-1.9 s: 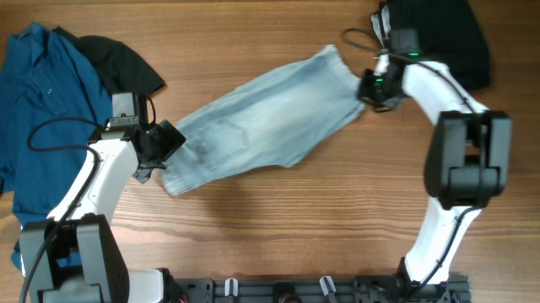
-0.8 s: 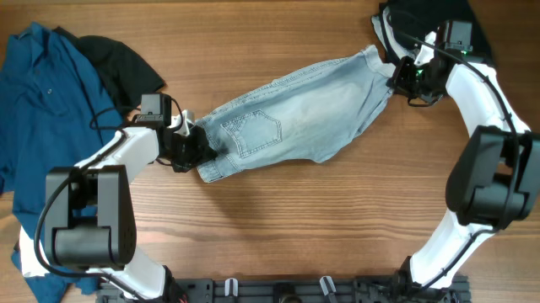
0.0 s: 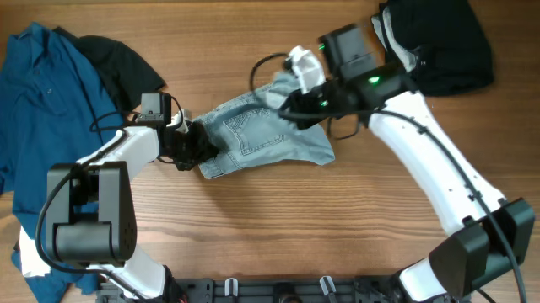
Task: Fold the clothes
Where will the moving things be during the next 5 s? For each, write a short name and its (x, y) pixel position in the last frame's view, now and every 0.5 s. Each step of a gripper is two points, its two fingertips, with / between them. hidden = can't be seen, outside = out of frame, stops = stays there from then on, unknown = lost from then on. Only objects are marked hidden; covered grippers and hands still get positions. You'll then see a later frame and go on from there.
light blue denim shorts: (266, 132) (259, 137) (256, 141) (255, 143) (254, 144) (254, 144) (250, 143) (242, 143) (232, 143) stops
robot's left gripper: (217, 151)/(217, 151) (217, 151)/(217, 151) (217, 150)/(217, 150) (217, 150)/(217, 150) (217, 150)/(217, 150) (217, 149)/(217, 149) (217, 150)/(217, 150) (171, 160)/(188, 147) (96, 159)/(116, 129) (133, 148)/(158, 125) (143, 144)/(168, 123)
robot's right gripper: (279, 114)/(280, 113) (232, 131)/(233, 130) (210, 152)/(237, 129) (259, 122)/(297, 115) (230, 129)/(262, 125) (210, 138)/(234, 131) (217, 120)/(217, 120) (212, 113)/(212, 112) (182, 123)/(197, 115) (251, 115)/(285, 102) (261, 136)/(293, 123)

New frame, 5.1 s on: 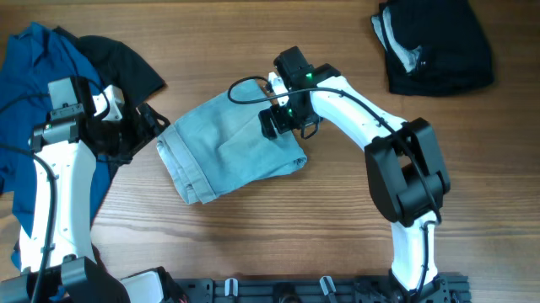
light blue denim shorts: (229, 143) (232, 142) (234, 141) (234, 141) (264, 118) (303, 102) (306, 100) (318, 97) (331, 93) hidden (456, 13)
robot's left gripper: (143, 143)/(168, 122) (141, 142)/(167, 121) (128, 133)/(156, 112) (93, 148)/(119, 116) (93, 149)/(119, 117) (91, 148)/(117, 116) (85, 150)/(112, 118) (85, 150)/(112, 118) (85, 151)/(112, 119) (83, 148)/(110, 116) (80, 142)/(107, 111)
robot's right gripper: (265, 132)/(298, 120) (289, 110)/(323, 98) (306, 89)/(343, 78) (247, 154)/(275, 131) (288, 120)/(321, 106) (254, 90)/(290, 69) (249, 120)/(280, 99) (275, 110)/(276, 109) (343, 28)/(346, 27) outside outside

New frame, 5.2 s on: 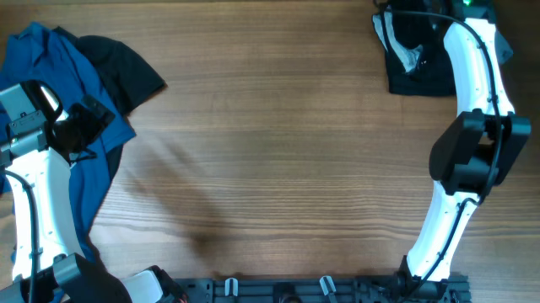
light blue denim shorts: (456, 13) (435, 40) stops
robot's right gripper: outside (389, 24)/(430, 8) (440, 6)/(472, 9) (427, 62)/(428, 62) (422, 47)/(422, 47) (388, 22)/(388, 22) outside outside (437, 11)/(495, 19) (389, 135)/(433, 135) (369, 164)/(413, 156)

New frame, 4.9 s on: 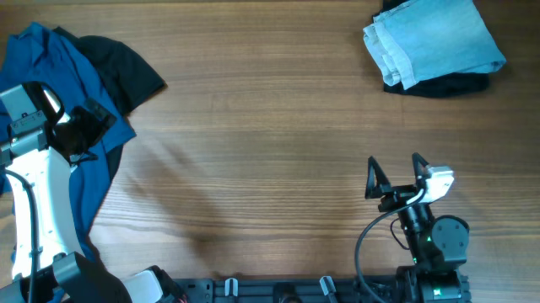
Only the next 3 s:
robot's left gripper: (81, 147)/(109, 115) (81, 147)/(109, 115) (81, 148)/(110, 115) (129, 115)/(170, 104) (137, 160)/(173, 152) (139, 164)/(174, 156) (140, 164)/(175, 156)

